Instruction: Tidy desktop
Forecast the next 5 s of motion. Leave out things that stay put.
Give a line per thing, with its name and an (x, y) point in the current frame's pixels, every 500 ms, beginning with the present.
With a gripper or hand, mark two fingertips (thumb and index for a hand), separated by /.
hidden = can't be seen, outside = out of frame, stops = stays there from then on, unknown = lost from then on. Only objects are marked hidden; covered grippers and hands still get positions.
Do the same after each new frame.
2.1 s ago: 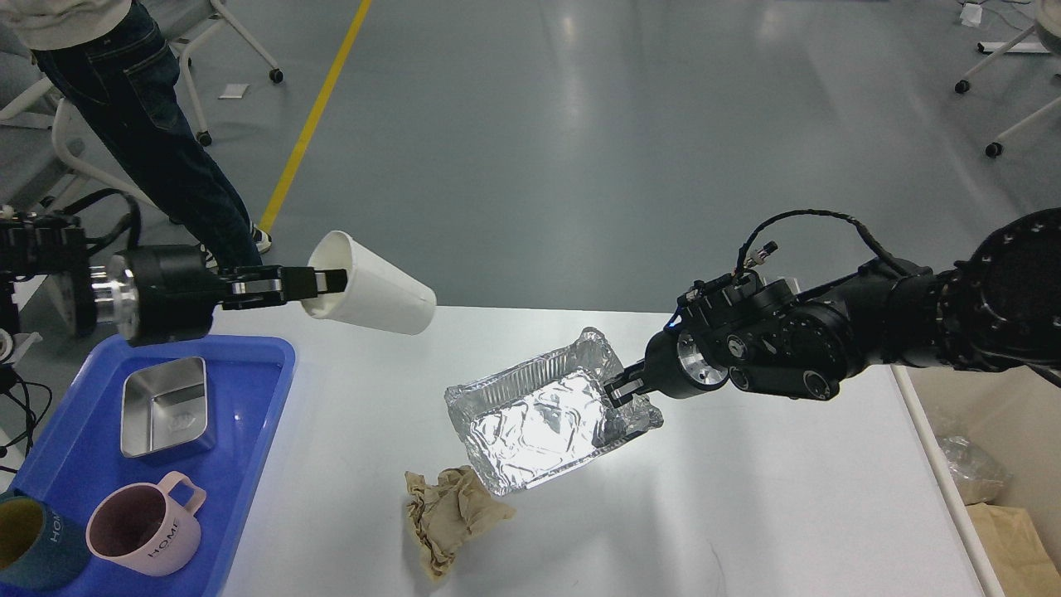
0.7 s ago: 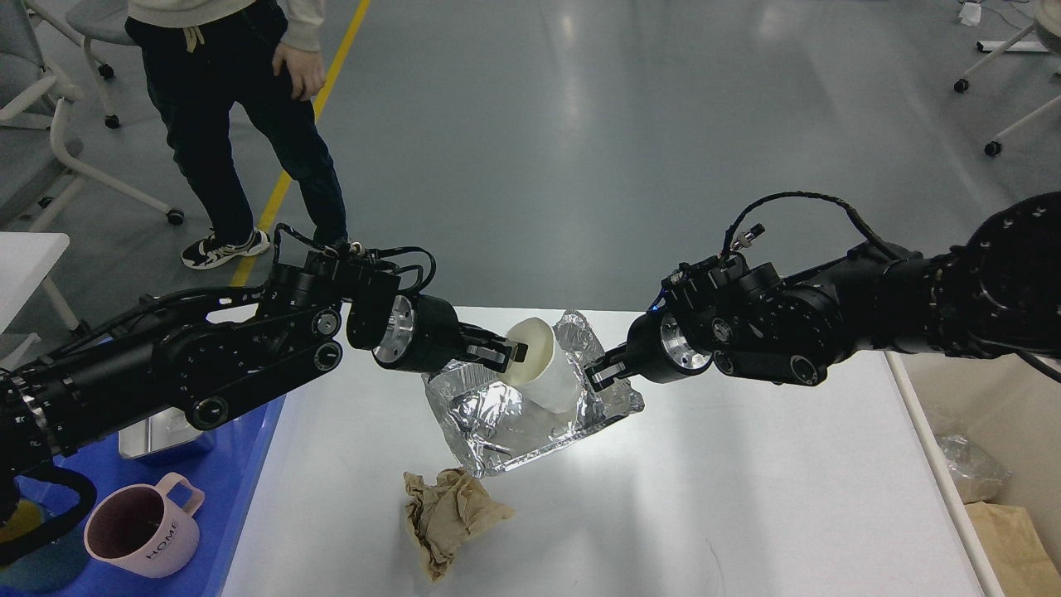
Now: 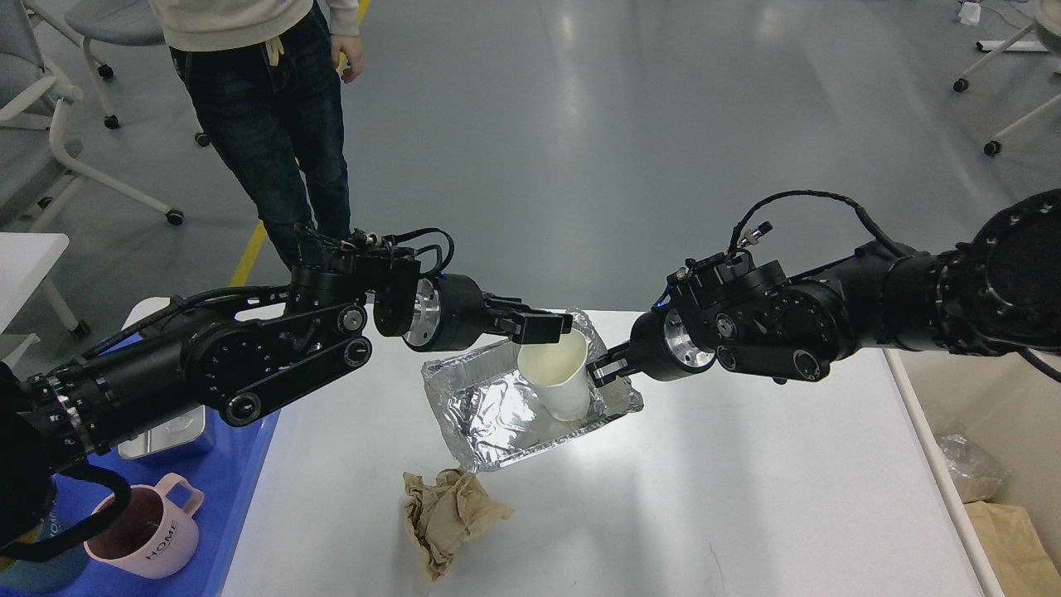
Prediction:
white paper cup: (557, 373) (577, 375) (582, 373) stops
aluminium foil tray: (527, 395) (549, 385) (554, 385) stops
robot's left gripper: (571, 315)/(523, 301) (455, 245)/(407, 248) (264, 286)/(217, 297) (180, 364)/(129, 381) (174, 393)/(121, 409) (239, 425)/(195, 438) (249, 456)/(197, 473) (376, 457)/(334, 479) (434, 464)/(389, 486) (452, 505)/(431, 510) (459, 513)/(459, 513)
robot's right gripper: (587, 370)/(587, 370) (611, 367)/(611, 367) (615, 370)/(615, 370) stops

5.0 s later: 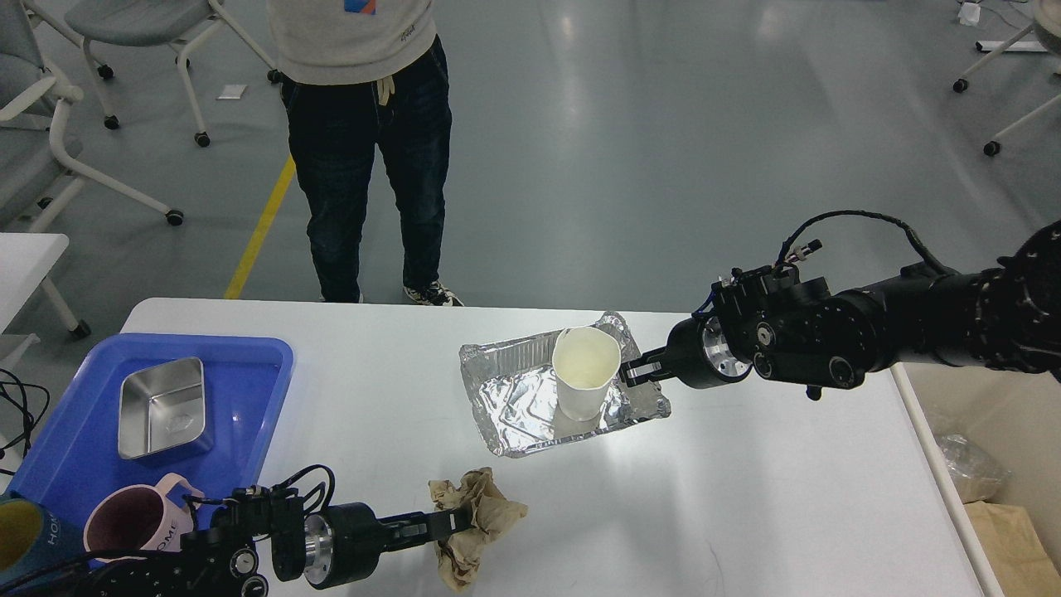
white paper cup: (585, 371) (582, 378) (572, 390) (561, 385) (551, 379) (557, 373) (597, 363) (728, 324) (953, 334) (1025, 409) (1018, 488)
aluminium foil tray: (560, 386) (557, 393) (547, 406) (541, 404) (536, 402) (540, 395) (573, 380) (699, 325) (916, 326) (992, 381) (966, 443)
crumpled brown paper: (472, 522) (366, 514) (278, 442) (362, 391) (448, 382) (484, 378) (533, 388) (657, 317) (882, 296) (979, 354) (994, 457)
hand on the left: outside outside outside outside outside outside (302, 29)/(318, 65) (291, 6)/(315, 27) (283, 4)/(311, 23) (269, 9)/(297, 28) (231, 7)/(258, 26)
hand on the right: outside outside outside outside outside outside outside (416, 0)/(393, 7) (411, 0)/(384, 8) (398, 0)/(368, 10) (359, 0)/(327, 14)
robot's left gripper: (460, 514)/(460, 514) (353, 502)/(353, 502) (274, 425)/(274, 425) (405, 343)/(403, 343) (455, 368)/(451, 369) (479, 362)/(437, 371) (445, 320)/(411, 344) (329, 263)/(327, 315) (257, 259)/(306, 309) (237, 259)/(301, 296) (237, 256)/(300, 292)
robot's right gripper: (618, 373)/(618, 373) (616, 380)/(616, 380) (606, 393)/(606, 393) (595, 389)/(595, 389) (589, 375)/(589, 375) (596, 370)/(596, 370) (627, 359)/(627, 359) (736, 335)/(736, 335) (992, 358)/(992, 358) outside outside

